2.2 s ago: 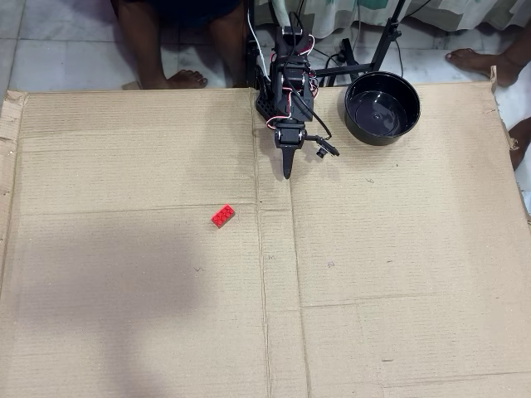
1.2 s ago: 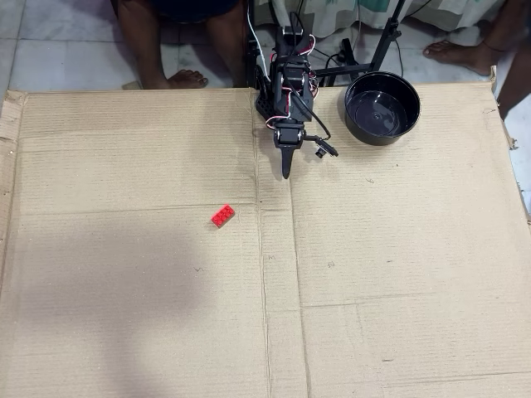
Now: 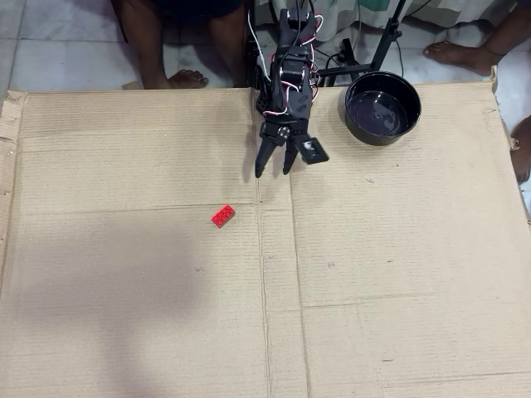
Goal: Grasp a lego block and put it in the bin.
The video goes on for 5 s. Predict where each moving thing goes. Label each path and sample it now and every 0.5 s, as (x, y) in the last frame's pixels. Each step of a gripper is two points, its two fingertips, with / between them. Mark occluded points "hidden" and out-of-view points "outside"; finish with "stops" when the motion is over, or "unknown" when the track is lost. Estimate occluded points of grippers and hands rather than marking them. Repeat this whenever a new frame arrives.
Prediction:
red lego block: (223, 216) (223, 216) hidden (223, 216) (223, 216) hidden hidden (223, 219) (238, 215) (292, 172) (338, 135)
gripper: (283, 175)/(258, 180) (263, 196)/(231, 191) (239, 218)/(211, 204) (237, 222)/(209, 208) (239, 222)/(213, 208) (233, 236)/(206, 223) (232, 236)/(205, 222) (234, 228)/(224, 223) (236, 229)/(228, 225) (286, 194)/(277, 192) (348, 133)/(340, 136)

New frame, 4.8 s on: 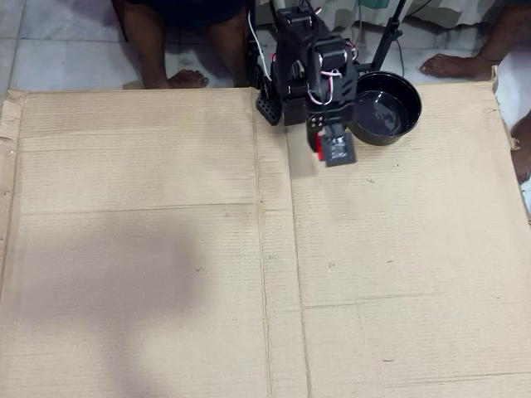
red lego block: (324, 147) (361, 115) (406, 91) (405, 95) (395, 104) stops
gripper: (326, 153)/(317, 154) (362, 113)/(356, 119) (411, 90)/(410, 97) (415, 90)/(411, 108) (381, 150)/(365, 164) (320, 183)/(298, 186) (302, 185)/(279, 185) (302, 183)/(302, 183) (297, 179)/(297, 179) stops

